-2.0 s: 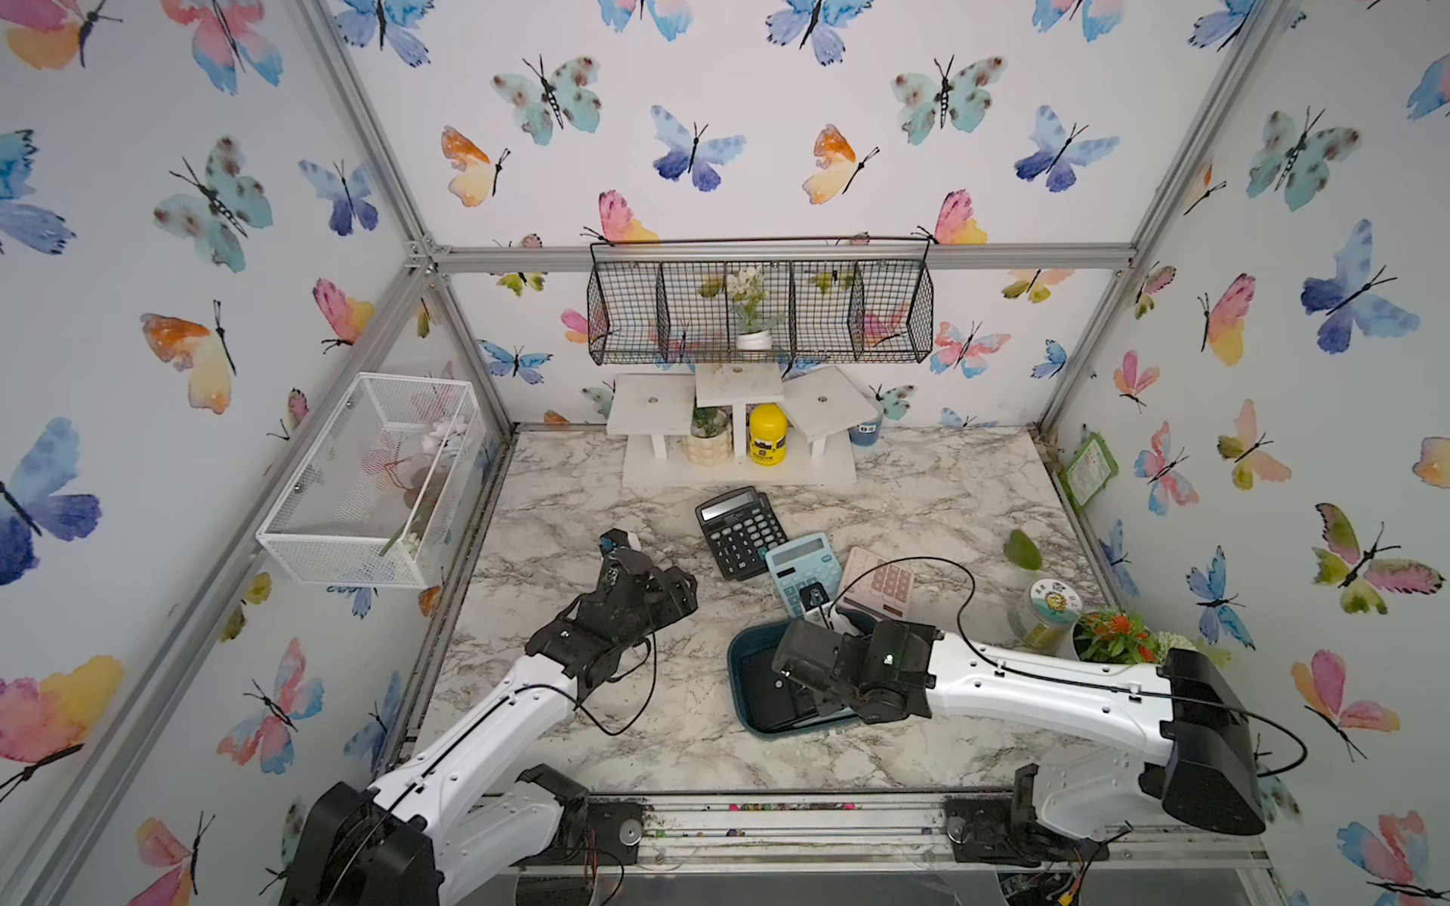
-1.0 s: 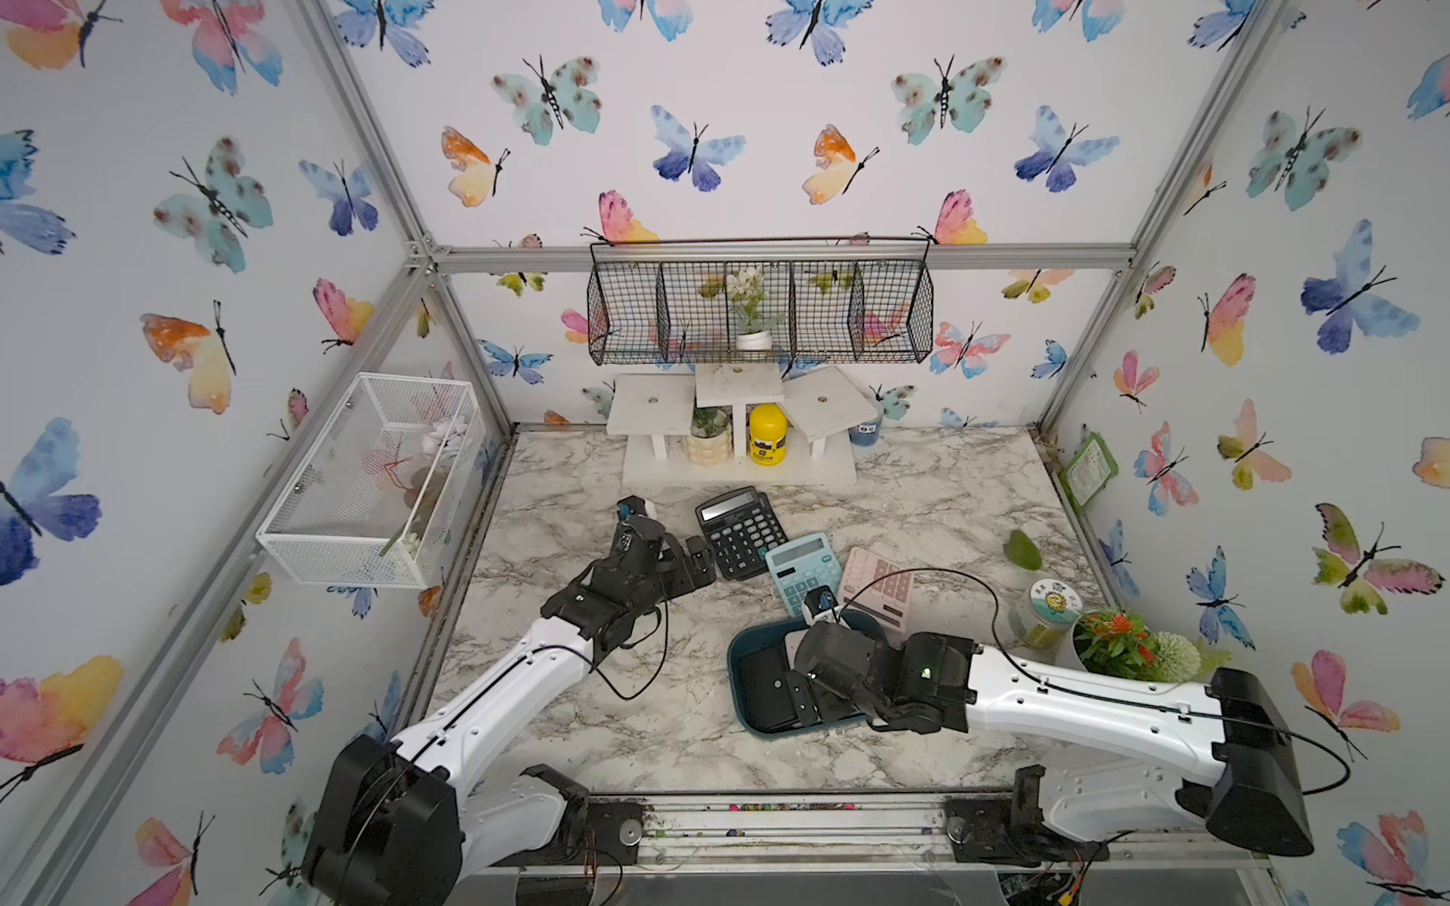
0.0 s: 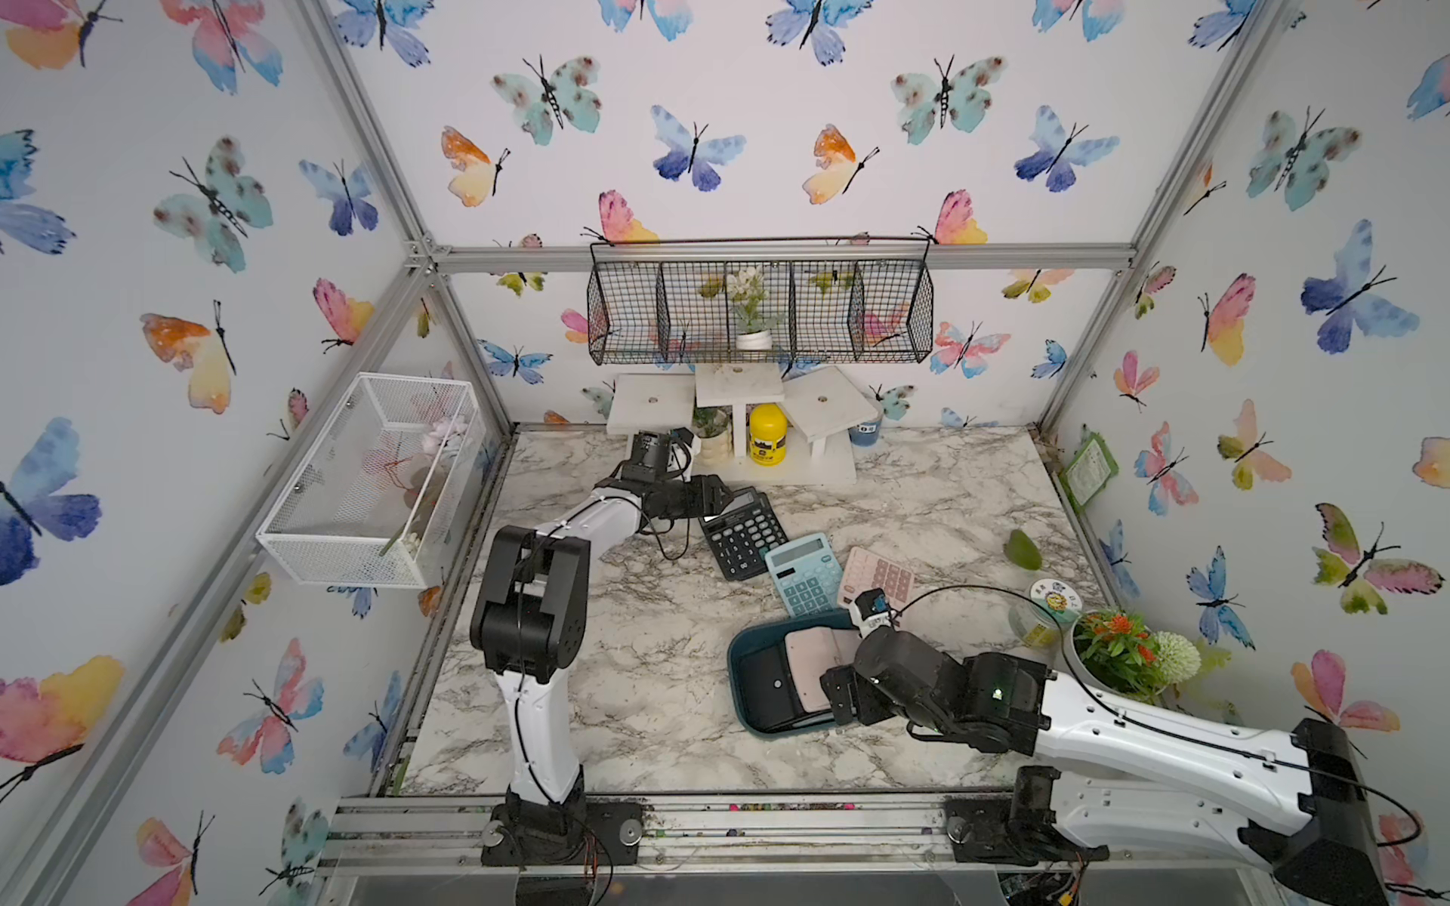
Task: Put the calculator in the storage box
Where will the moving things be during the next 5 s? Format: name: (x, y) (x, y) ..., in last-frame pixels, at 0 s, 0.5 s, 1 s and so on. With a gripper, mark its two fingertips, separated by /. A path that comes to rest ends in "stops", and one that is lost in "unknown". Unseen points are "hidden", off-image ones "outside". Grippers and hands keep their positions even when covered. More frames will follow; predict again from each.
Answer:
black calculator: (743, 535) (746, 531) (748, 528) (749, 523) (744, 537) (739, 564) hidden (757, 636) (766, 648) (778, 660) (790, 667)
robot's left gripper: (703, 499)/(732, 495) (703, 510)/(730, 506) (716, 509)/(724, 508) (697, 507)/(703, 506) (709, 519)/(717, 519) (725, 569)/(733, 569) (732, 614)/(741, 615) (741, 643)/(749, 644) (742, 647)/(765, 651) (762, 645)/(808, 656) (756, 639)/(815, 651)
robot's right gripper: (821, 679)/(877, 663) (822, 681)/(878, 665) (820, 684)/(876, 667) (818, 685)/(874, 668) (837, 645)/(894, 639) (862, 619)/(918, 622) (866, 614)/(921, 618) (870, 611)/(924, 616) (868, 611)/(922, 615) (866, 611)/(919, 615) (865, 632)/(916, 635)

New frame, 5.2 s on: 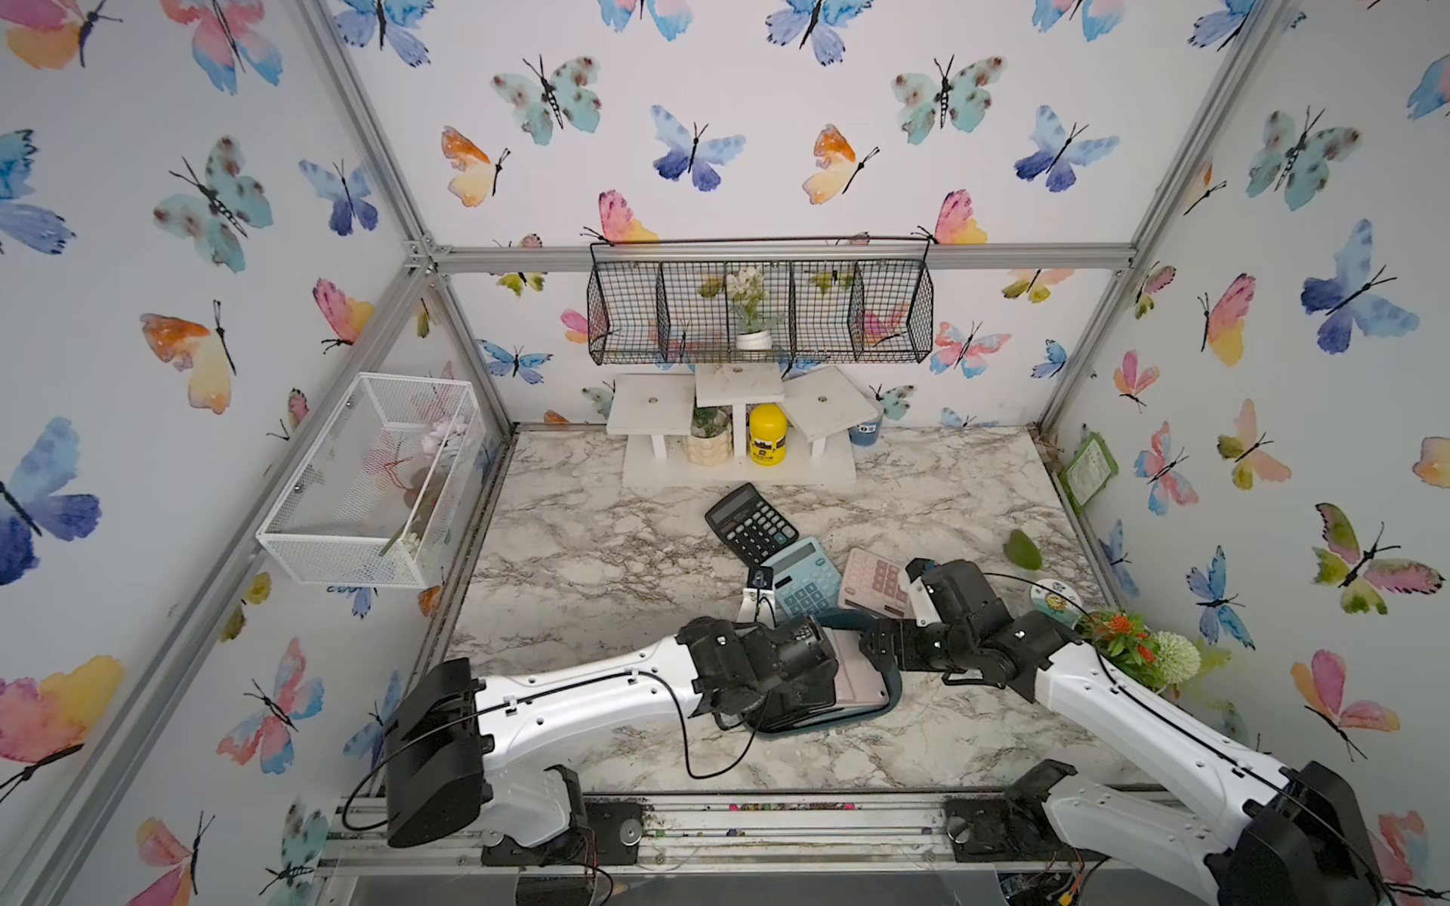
teal storage box: (813, 673) (813, 673) (800, 668) (783, 658) (773, 637) (772, 630) (776, 643) stops
black calculator: (795, 670) (797, 670) (784, 664) (769, 652) (759, 631) (758, 623) (762, 638) stops
light blue calculator: (804, 578) (804, 578) (806, 576) (809, 571) (817, 559) stops
pink calculator: (836, 670) (836, 670) (822, 667) (807, 656) (798, 636) (797, 630) (802, 644) stops
black calculator: (782, 684) (782, 684) (767, 676) (751, 663) (741, 642) (740, 635) (744, 649) stops
robot's left gripper: (727, 643)/(793, 651) (714, 661)/(761, 659) (714, 647)/(746, 642) (704, 630)/(734, 624) (699, 606)/(728, 599) (698, 597)/(729, 590) (705, 614)/(737, 608) (696, 614)/(738, 605) (684, 597)/(738, 587) (671, 603)/(725, 593) (661, 603)/(714, 591)
robot's right gripper: (861, 642)/(911, 644) (853, 664)/(887, 665) (840, 663)/(868, 667) (825, 653)/(851, 657) (811, 628)/(838, 632) (808, 616)/(835, 619) (819, 639)/(845, 643) (834, 616)/(867, 618) (871, 599)/(921, 600) (872, 608)/(920, 602) (875, 619)/(923, 612)

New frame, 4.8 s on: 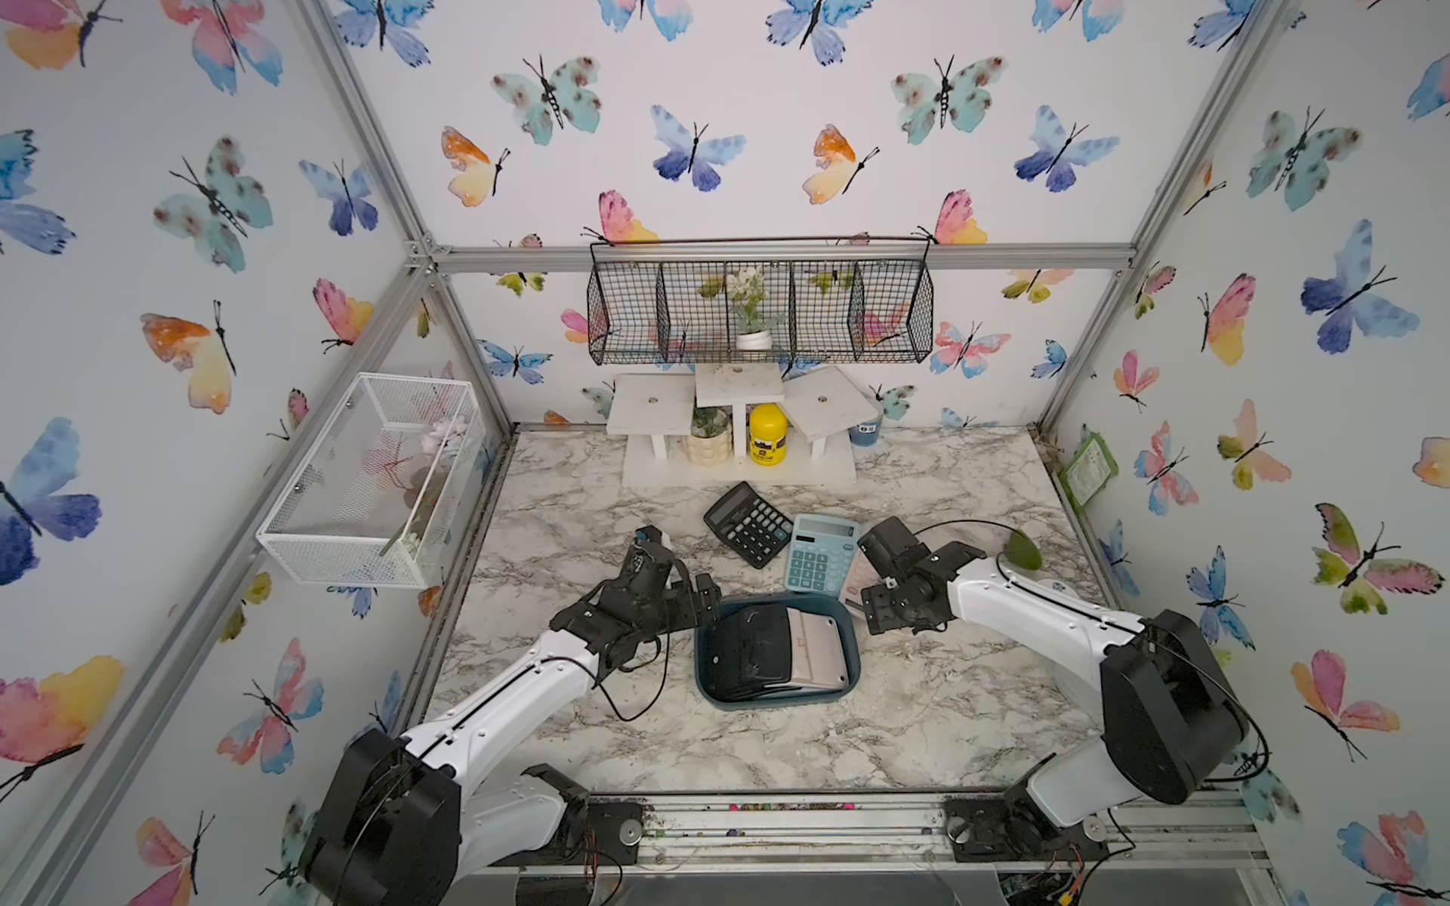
pink calculator: (879, 584) (879, 584) (879, 584) hidden hidden hidden (881, 568) (880, 564) (880, 560) (874, 557) (863, 555)
robot's right gripper: (875, 610)/(923, 603) (874, 627)/(921, 618) (875, 618)/(916, 608) (870, 589)/(904, 582) (882, 586)/(906, 580) (893, 580)/(902, 578) (891, 567)/(897, 566) (882, 566)/(887, 565) (879, 562)/(884, 561) stops

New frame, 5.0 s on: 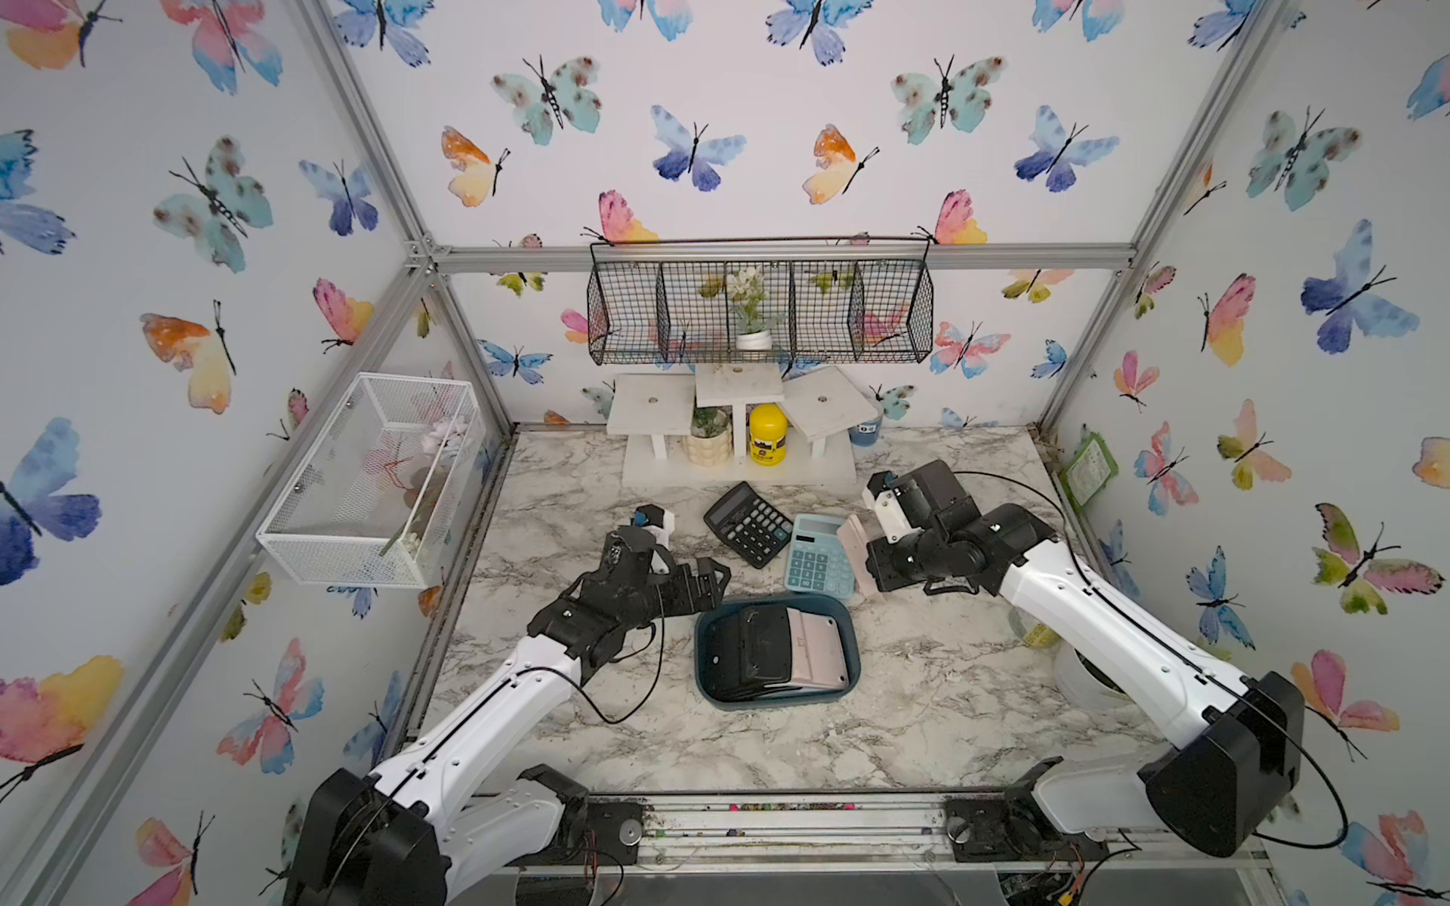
pink calculator: (863, 555) (847, 535) (831, 544) (819, 560) (802, 596) (792, 634) (776, 656) (774, 691) (767, 744) (758, 770) (758, 770)
robot's left gripper: (678, 579)/(729, 573) (752, 489)/(790, 511) (780, 475)/(792, 512) (768, 479)/(789, 507) (700, 523)/(741, 536) (683, 600)/(722, 607) (705, 635)/(746, 642) (713, 642)/(755, 648) (706, 644)/(751, 648) (685, 690)/(733, 691) (693, 726)/(743, 728)
robot's right gripper: (871, 563)/(875, 562) (860, 542)/(865, 540) (844, 551)/(847, 548) (843, 571)/(846, 569) (838, 607)/(839, 606) (832, 649)/(832, 650) (831, 654)/(832, 658) (828, 654)/(833, 658) (825, 663)/(834, 663) (805, 786)/(824, 767) (771, 772)/(812, 741)

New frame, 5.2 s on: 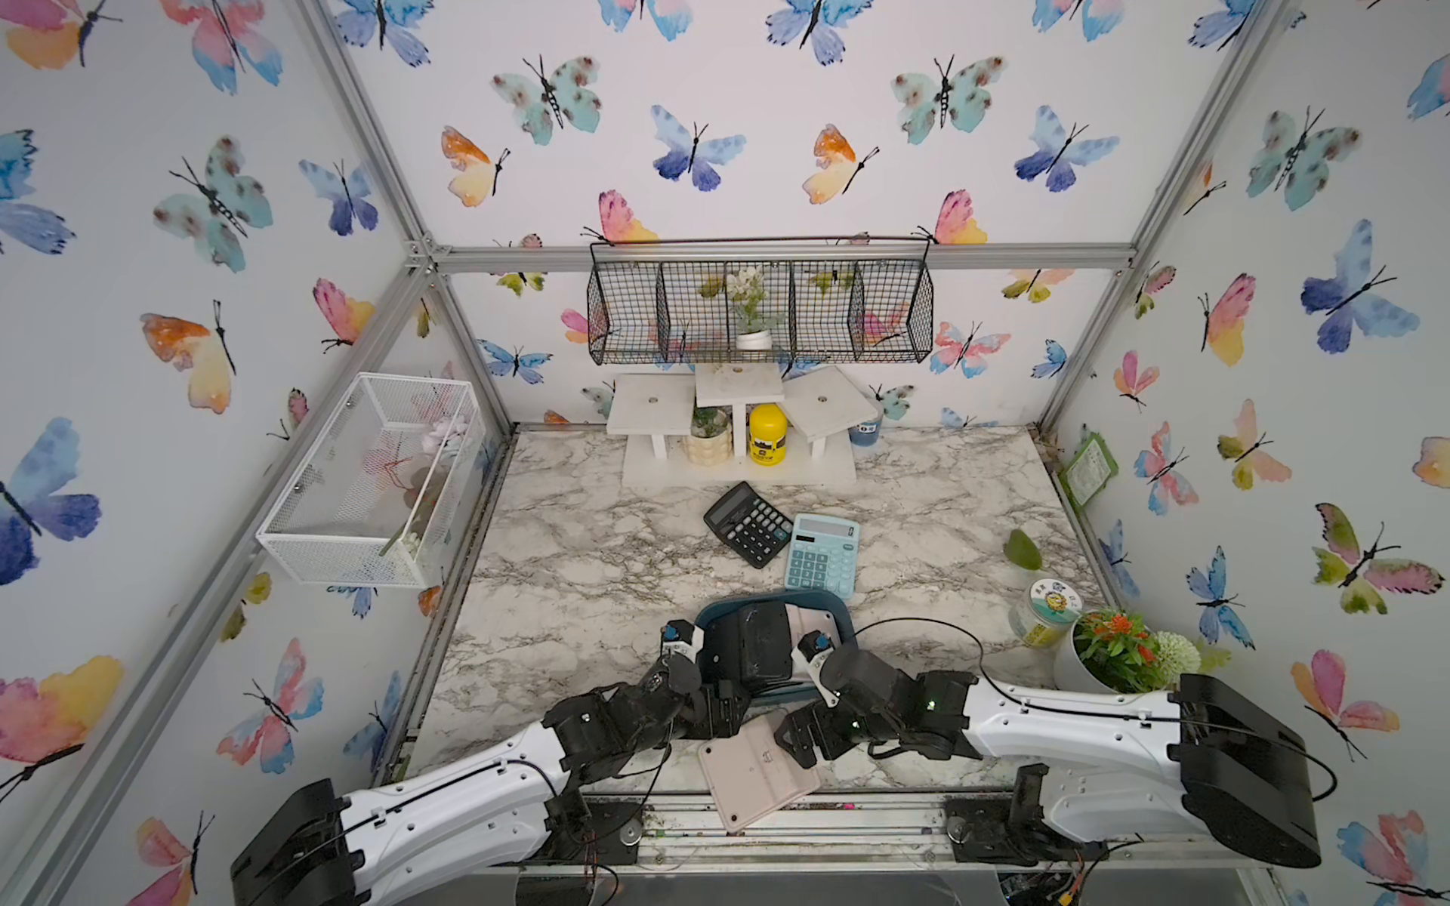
teal storage box: (775, 646) (758, 627) (758, 623) (759, 623) (758, 621) (752, 612) stops
black calculator: (764, 641) (748, 624) (747, 621) (748, 621) (746, 618) (741, 607) stops
pink calculator: (757, 770) (757, 770) (757, 770) (763, 766) (772, 748) (770, 706) (771, 704) (773, 701) stops
pink calculator: (802, 643) (783, 619) (783, 614) (784, 614) (783, 612) (779, 602) stops
black calculator: (743, 652) (728, 639) (727, 636) (727, 636) (726, 633) (721, 621) stops
robot's left gripper: (698, 698)/(747, 698) (684, 652)/(732, 648) (688, 732)/(741, 734) (685, 765)/(739, 762) (711, 734)/(761, 727) (710, 694)/(760, 687) (711, 715)/(762, 712) (724, 718)/(769, 714) (728, 714)/(772, 710) stops
robot's right gripper: (774, 732)/(819, 708) (761, 681)/(806, 661) (779, 776)/(813, 733) (788, 825)/(822, 769) (780, 766)/(822, 731) (782, 723)/(817, 704) (783, 700)/(820, 693) (786, 692)/(816, 697) (791, 675)/(813, 679) (791, 668)/(801, 670) (776, 682)/(781, 681)

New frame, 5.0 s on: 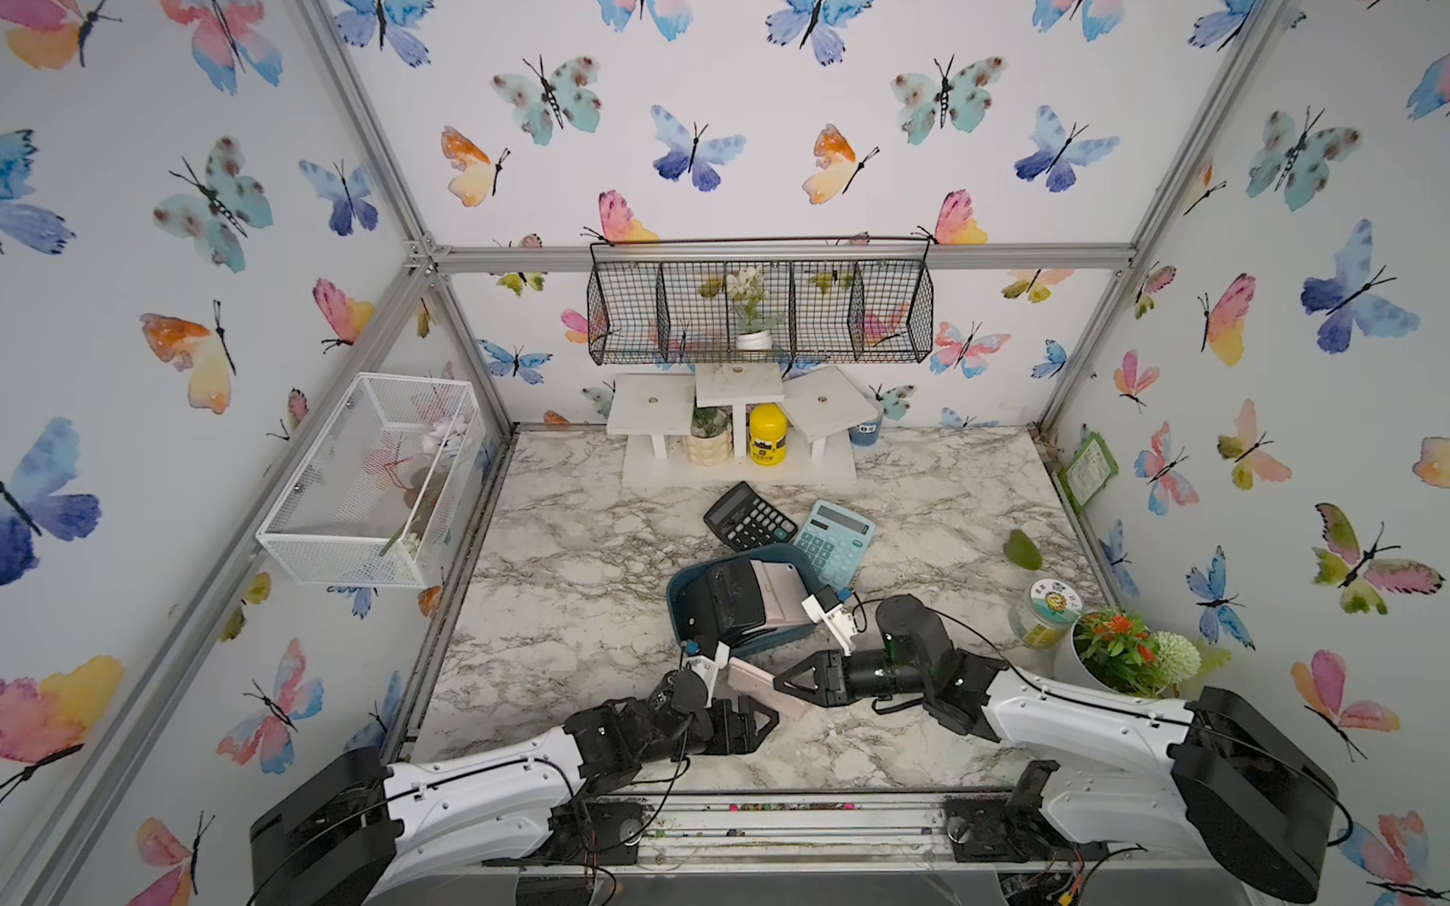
pink calculator: (768, 691) (764, 684) (777, 658) (792, 651) (792, 655) (788, 661) (775, 666) (768, 644) (748, 573) (748, 564) (759, 557)
robot's left gripper: (737, 719)/(776, 718) (748, 699)/(788, 701) (742, 685)/(784, 687) (735, 617)/(784, 628) (745, 608)/(790, 637) (757, 632)/(781, 654) (764, 662)/(770, 672) (761, 628)/(765, 630) (736, 557)/(741, 556) (735, 550)/(739, 547) (749, 543)/(753, 539)
robot's right gripper: (776, 682)/(781, 681) (776, 678)/(787, 668) (788, 664)/(794, 657) (793, 662)/(798, 656) (790, 644)/(793, 637) (795, 657)/(797, 649) (789, 672)/(788, 657) (786, 598)/(807, 555) (831, 556)/(879, 539) (856, 548)/(909, 542) (862, 558)/(915, 553)

